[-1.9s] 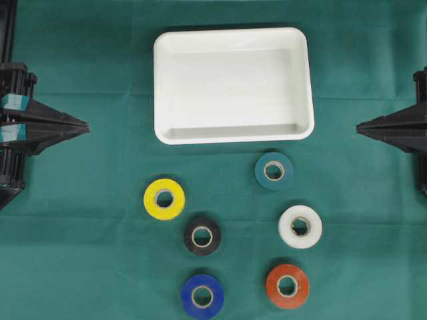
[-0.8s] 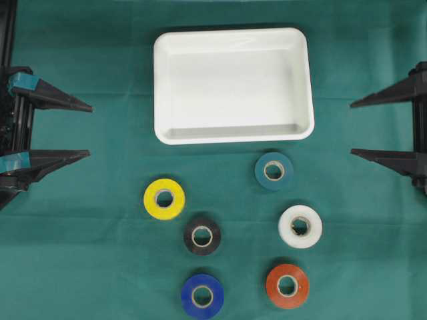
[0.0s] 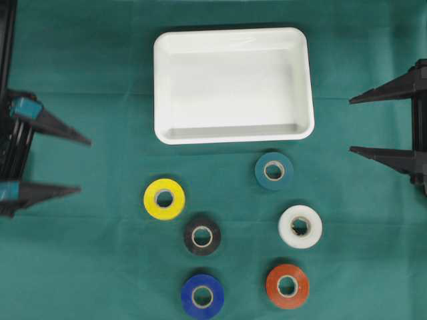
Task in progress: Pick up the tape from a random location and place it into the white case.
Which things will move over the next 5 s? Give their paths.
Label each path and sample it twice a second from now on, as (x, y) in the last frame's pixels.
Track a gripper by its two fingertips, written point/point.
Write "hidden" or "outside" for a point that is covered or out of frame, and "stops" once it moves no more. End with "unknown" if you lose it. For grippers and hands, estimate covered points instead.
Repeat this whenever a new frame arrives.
left gripper: (91, 143)/(81, 189) (89, 158)/(76, 203) (130, 166)/(117, 211) (151, 172)/(140, 218) (168, 184)/(158, 228) (165, 180)/(155, 228) (165, 179)/(155, 228) (165, 179)/(155, 228) (171, 182)/(160, 230) (175, 183)/(163, 229) (173, 182)/(162, 227)
right gripper: (349, 101)/(349, 149) (349, 101)/(349, 149) (348, 102)/(348, 149) (348, 102)/(348, 150) (348, 104)/(348, 151) (347, 105)/(348, 152) (346, 105)/(348, 152) (346, 105)/(348, 152) (345, 106)/(346, 152) (344, 107)/(344, 153) (342, 108)/(343, 154)

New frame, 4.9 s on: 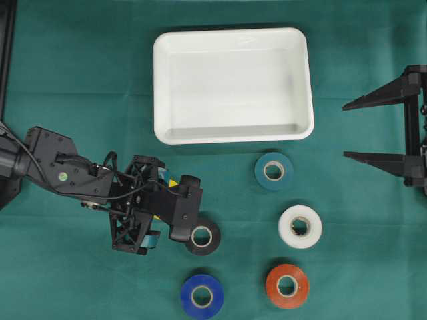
yellow tape roll: (164, 199) (164, 199) (164, 199) (163, 197) (160, 194) (155, 192) (152, 191) (152, 189) (154, 141) (151, 94) (161, 70)
left gripper: (173, 183)/(163, 228) (171, 181)/(162, 222) (169, 179)/(161, 218) (168, 177)/(159, 217) (165, 172)/(155, 215) (161, 169)/(150, 215) (157, 167)/(147, 214) (157, 166)/(147, 212) (155, 118)/(154, 164) (147, 71)/(154, 116) (155, 50)/(166, 91)
right gripper: (342, 108)/(343, 154) (341, 109)/(342, 154) (339, 110)/(340, 155) (338, 110)/(340, 155) (338, 110)/(340, 155) (337, 111)/(339, 155) stops

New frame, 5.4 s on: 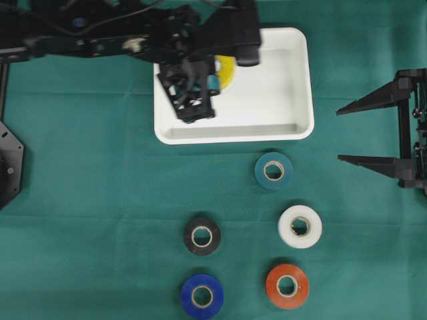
yellow tape roll: (213, 69) (223, 69) (230, 70) (230, 75) (229, 79) (227, 82) stops
left gripper: (207, 50)/(218, 89) (218, 50)/(228, 88) (225, 52)/(234, 89) (226, 57)/(235, 93) (225, 61)/(234, 97) (223, 62)/(233, 101) (223, 57)/(234, 99) (222, 47)/(234, 90) (218, 55)/(229, 99) (213, 74)/(221, 120) (208, 93)/(213, 140)

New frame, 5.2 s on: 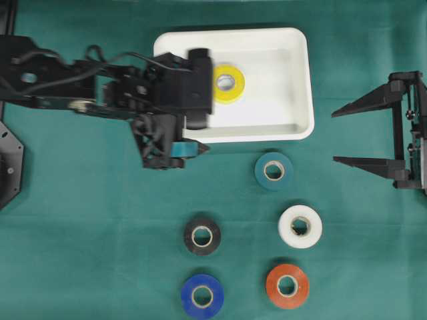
left gripper: (206, 100)/(209, 148) (174, 106)/(176, 152) (141, 112)/(142, 156) (121, 116)/(122, 158) stops
right gripper: (331, 115)/(333, 159) (330, 115)/(332, 159) (330, 116)/(331, 159) (329, 120)/(331, 163) (328, 133)/(333, 177) (328, 149)/(337, 193) (311, 156)/(321, 200) (261, 171)/(272, 215) (194, 188)/(205, 231) (185, 188)/(194, 230) (190, 188)/(200, 230)

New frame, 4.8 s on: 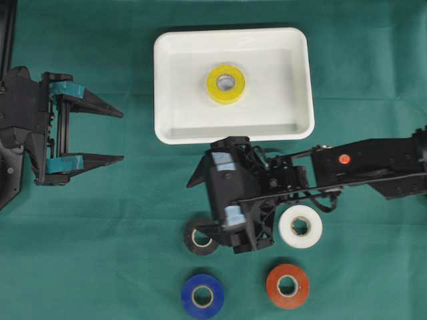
black tape roll: (202, 236) (202, 236) (202, 236) (202, 236) (202, 236) (202, 236) (202, 236) (202, 236) (203, 236) (205, 234) (215, 227)
left gripper: (123, 115)/(124, 158) (124, 115)/(125, 158) (124, 115)/(125, 158) (124, 115)/(125, 158) (124, 115)/(125, 158) (124, 115)/(125, 158) (128, 116)/(129, 158) (132, 117)/(133, 159) stops
right gripper: (186, 186)/(195, 228) (195, 190)/(205, 233) (195, 190)/(205, 233) (195, 190)/(205, 233) (194, 192)/(204, 235) (195, 206)/(204, 244) (196, 211)/(203, 241) (197, 216)/(203, 237) (199, 218)/(202, 231) (201, 216)/(204, 228) (211, 209)/(214, 221)

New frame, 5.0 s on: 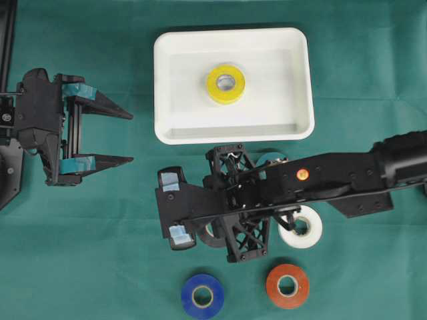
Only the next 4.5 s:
black tape roll: (216, 227) (213, 222) (213, 222) (213, 222) (211, 210) (208, 184) (208, 120) (214, 72) (262, 62) (272, 61)
right gripper: (211, 209)/(214, 221) (208, 202)/(212, 215) (208, 202)/(211, 215) (208, 202)/(211, 215) (207, 190)/(210, 202) (205, 164)/(207, 177) (208, 100)/(208, 112) (217, 52)/(215, 65) (268, 43)/(264, 55) (278, 42)/(274, 54)

